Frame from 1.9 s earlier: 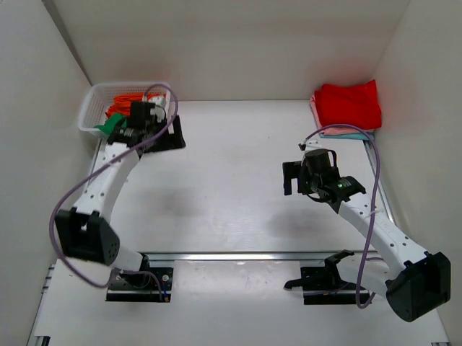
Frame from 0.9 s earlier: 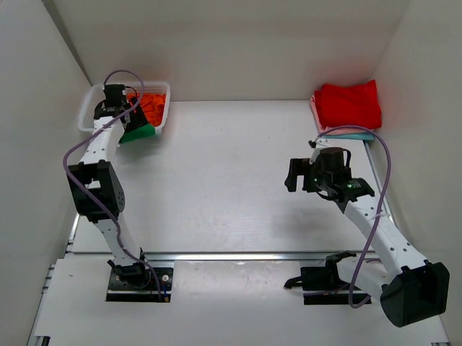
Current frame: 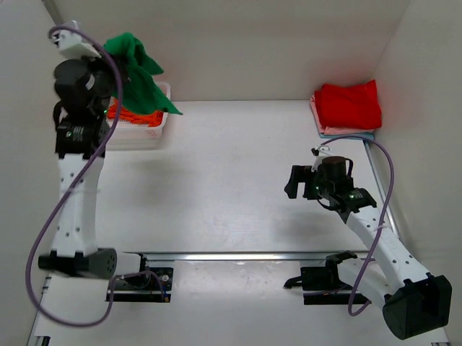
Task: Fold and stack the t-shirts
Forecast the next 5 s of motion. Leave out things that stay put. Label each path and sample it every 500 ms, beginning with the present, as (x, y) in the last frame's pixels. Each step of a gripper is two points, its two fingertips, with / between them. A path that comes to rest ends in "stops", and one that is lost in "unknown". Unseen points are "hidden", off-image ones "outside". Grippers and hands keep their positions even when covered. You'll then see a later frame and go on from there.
green t-shirt: (139, 76) (168, 123) (187, 159) (193, 170) (193, 167) (230, 157) (242, 186) (244, 190) (251, 145) (270, 129) (300, 136)
robot's left gripper: (114, 61)/(120, 59) (176, 130)/(190, 123) (202, 180)/(210, 179) (193, 207)/(203, 207) (202, 207)/(202, 207) (243, 101)/(243, 101) (187, 168)/(187, 168) (187, 176)/(187, 176) (179, 111)/(179, 111) (140, 45)/(140, 45) (228, 64)/(228, 64)
robot's right gripper: (286, 188)/(308, 187) (285, 186)/(297, 186) (279, 192)/(279, 192) (280, 193)/(280, 193) (280, 195)/(280, 195) (287, 192)/(287, 192) (285, 196)/(289, 197) (280, 209)/(287, 209) (311, 132)/(311, 132) (390, 85)/(390, 85) (377, 81)/(377, 81)

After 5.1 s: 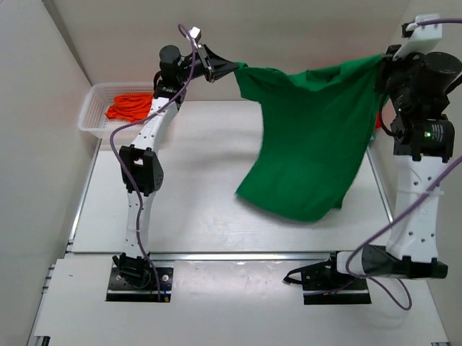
green t-shirt: (309, 138) (269, 116) (256, 168) (252, 172) (251, 172) (245, 157) stops
robot's left gripper: (236, 64)/(236, 64) (201, 67)/(201, 67) (168, 84)/(167, 71) (210, 173)/(220, 168) (205, 186)/(224, 179) (197, 129)/(215, 121) (203, 153)/(224, 148) (218, 175)/(226, 173) (218, 184)/(224, 183) (220, 187)/(228, 186) (224, 187)/(224, 187)
robot's right gripper: (382, 61)/(382, 61) (318, 120)/(318, 120) (215, 214)/(222, 207) (287, 163)/(300, 163) (310, 178)/(324, 181) (312, 180)/(325, 182) (310, 183)/(324, 185) (307, 186)/(321, 188) (306, 187)/(320, 190) (307, 187)/(321, 190) (315, 185)/(329, 189)

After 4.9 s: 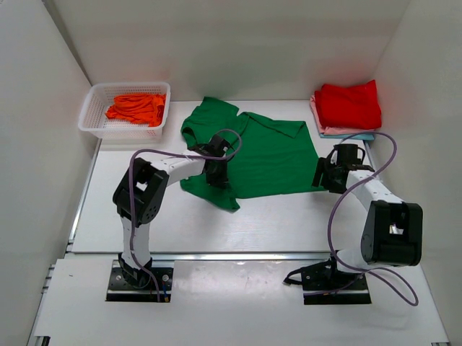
green t-shirt: (245, 155) (245, 154) (248, 151) (231, 138) (238, 151) (239, 109) (243, 135) (244, 175) (244, 187) stops
robot's left gripper: (225, 186)/(225, 186) (212, 174)/(212, 174) (197, 173)/(197, 173) (129, 60)/(129, 60) (175, 72)/(175, 72) (142, 35)/(142, 35) (179, 167)/(179, 167) (177, 198)/(177, 198) (178, 179)/(178, 179) (179, 171)/(179, 171) (175, 166)/(178, 165)
robot's right gripper: (313, 185)/(327, 189) (319, 185)/(323, 186) (320, 179)/(320, 179) (362, 108)/(362, 108) (324, 103)/(324, 103) (357, 61)/(357, 61) (318, 170)/(318, 170) (311, 214)/(311, 214) (315, 216)/(315, 216) (322, 216)/(322, 216) (324, 210)/(329, 215)

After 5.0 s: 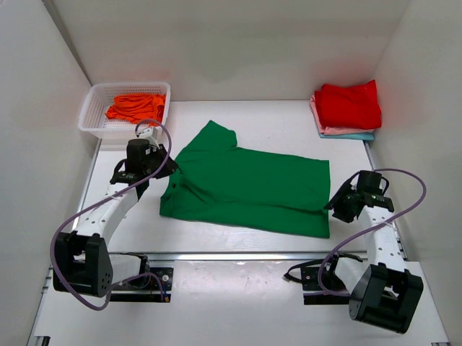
green t-shirt: (244, 186) (244, 186) (244, 186) (241, 182) (242, 183) (242, 183) (242, 183) (242, 183) (242, 183) (242, 186) (245, 195)
robot's left gripper: (171, 165)/(177, 164) (188, 138)/(192, 137) (203, 161)/(204, 160) (191, 168)/(192, 168) (191, 159)/(194, 157) (192, 100)/(206, 96) (193, 123)/(207, 119) (201, 127)/(201, 127) (196, 120)/(196, 120) (186, 140)/(186, 140) (177, 168)/(177, 168)
robot's right gripper: (325, 207)/(332, 212) (319, 182)/(328, 188) (303, 185)/(312, 191) (300, 171)/(309, 175) (300, 174)/(310, 178) (310, 139)/(312, 140) (308, 150)/(313, 151) (308, 146)/(320, 150) (307, 148)/(307, 148) (314, 145)/(314, 145) (321, 169)/(321, 169)

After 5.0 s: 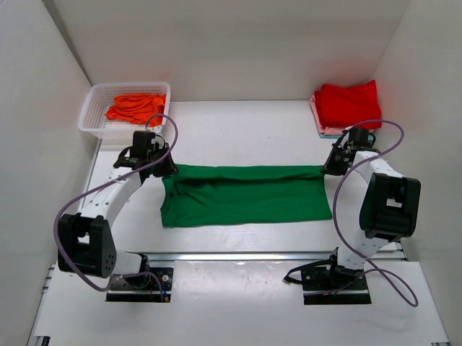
green t-shirt: (245, 195) (245, 196) (245, 197) (245, 197) (246, 196) (248, 191) (245, 184) (229, 180) stops
robot's left gripper: (177, 169)/(177, 169) (174, 181)/(174, 181) (179, 190)/(179, 190) (181, 194)/(184, 194) (187, 192)/(191, 191) (204, 180)/(207, 179) (222, 138)/(223, 138) (218, 129)/(218, 129) (211, 112)/(214, 111) (189, 205)/(201, 204) (197, 236)/(205, 234)
robot's right gripper: (321, 170)/(321, 170) (323, 177)/(323, 177) (324, 180)/(324, 180) (324, 182)/(324, 182) (314, 163)/(324, 166) (292, 187)/(301, 189) (263, 217)/(271, 219) (226, 229)/(241, 229) (250, 211)/(252, 211) (263, 218)/(272, 219) (248, 237)/(260, 237)

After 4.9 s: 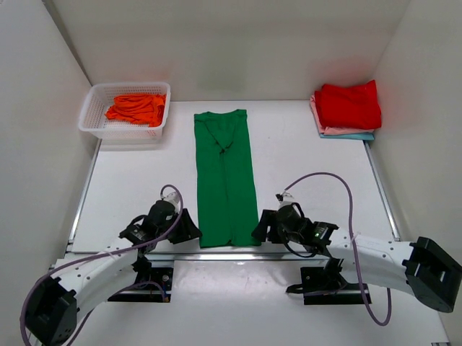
green t-shirt: (227, 179) (226, 179) (228, 159) (227, 155) (227, 154) (226, 154) (230, 160) (229, 185) (230, 175) (232, 166) (233, 161)
robot's left gripper: (193, 235)/(202, 233) (206, 240)/(206, 240) (207, 182)/(207, 182) (194, 160)/(203, 155) (204, 193)/(215, 190) (199, 201)/(208, 195) (210, 198)/(210, 198) (195, 225)/(195, 225) (198, 188)/(198, 188) (203, 154)/(203, 154) (194, 127)/(202, 120)
robot's right gripper: (253, 235)/(265, 235) (249, 241)/(249, 241) (254, 176)/(254, 176) (243, 149)/(250, 149) (260, 181)/(271, 181) (253, 186)/(264, 187) (257, 196)/(257, 196) (258, 230)/(258, 230) (262, 197)/(262, 197) (263, 158)/(263, 158) (270, 124)/(283, 128)

